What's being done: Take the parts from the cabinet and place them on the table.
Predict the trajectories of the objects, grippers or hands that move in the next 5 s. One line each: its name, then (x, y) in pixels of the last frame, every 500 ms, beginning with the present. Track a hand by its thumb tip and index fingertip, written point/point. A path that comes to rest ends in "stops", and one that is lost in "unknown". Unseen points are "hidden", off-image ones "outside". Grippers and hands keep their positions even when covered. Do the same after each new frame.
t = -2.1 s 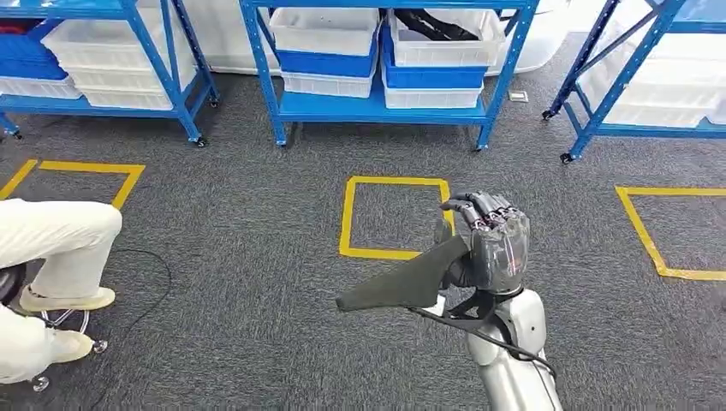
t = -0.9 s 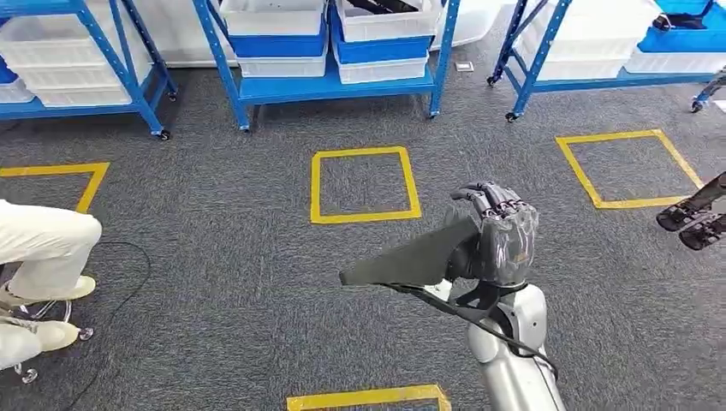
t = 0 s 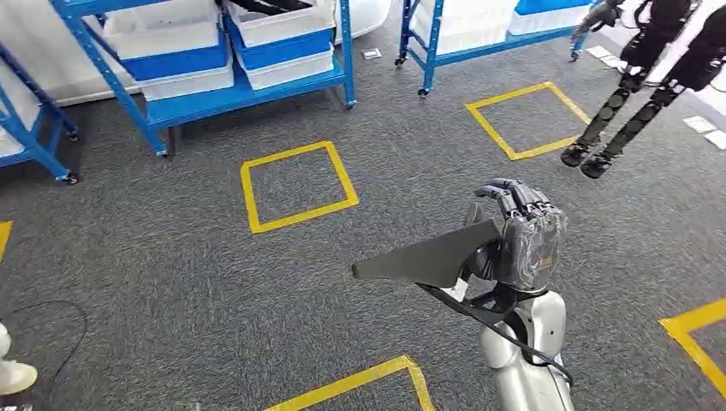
black plastic trim panel: (433, 258) (440, 265) (450, 252) (442, 230) (534, 161) (577, 160) (658, 193) (706, 185) (708, 136) (703, 162) (667, 224)
right robot hand: (475, 204)/(474, 192) (482, 218)/(481, 205) (499, 216)/(493, 201) (490, 187)/(488, 173) (581, 131)/(592, 104) (619, 129)/(637, 101) (690, 168)/(712, 153) outside outside outside (698, 253)/(721, 267)

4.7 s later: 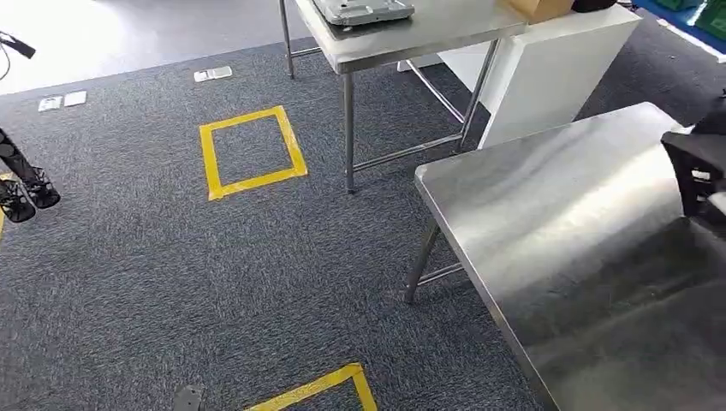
black plastic trim panel: (701, 173) (644, 259) (647, 255) (618, 231) (599, 221) (591, 218) (592, 210) (604, 193) (613, 185) (610, 193) (596, 197)
right robot hand: outside (698, 253)/(721, 267) (694, 244)/(715, 242) (646, 219)/(669, 218) (600, 210)/(620, 205) (580, 209)/(598, 201) (562, 199)/(579, 186) (568, 170)/(585, 157) (584, 164)/(607, 138) (609, 189)/(647, 136) (645, 176)/(697, 122)

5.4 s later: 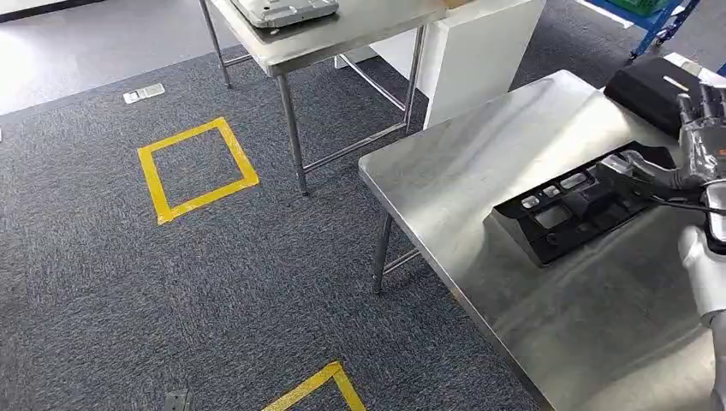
black plastic trim panel: (585, 202) (585, 202) (585, 202) (585, 202) (586, 202) (592, 203) (610, 210) (662, 258) (692, 317) (698, 352) hidden
right robot hand: (630, 156)/(684, 97) (576, 169)/(652, 98) (549, 191)/(621, 116) (548, 191)/(619, 117) (531, 213)/(597, 139) (466, 300)/(517, 225) (466, 306)/(523, 235) (463, 309)/(518, 238) (445, 320)/(493, 252) (425, 332)/(465, 269) (417, 338)/(453, 279)

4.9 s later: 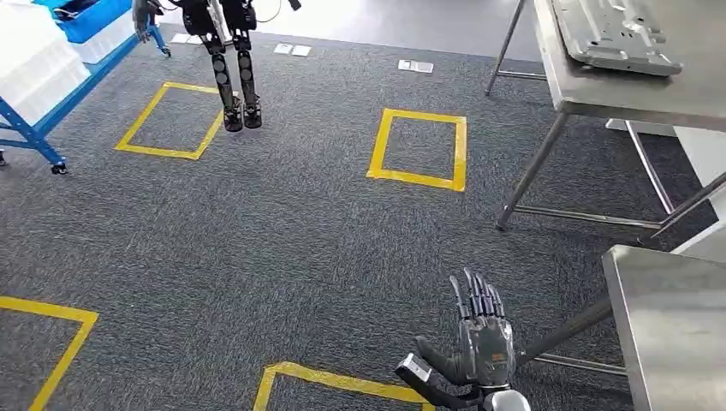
right robot hand: (417, 338)/(453, 277) (416, 336)/(453, 285) (454, 363)/(490, 326) outside outside outside outside outside outside outside outside

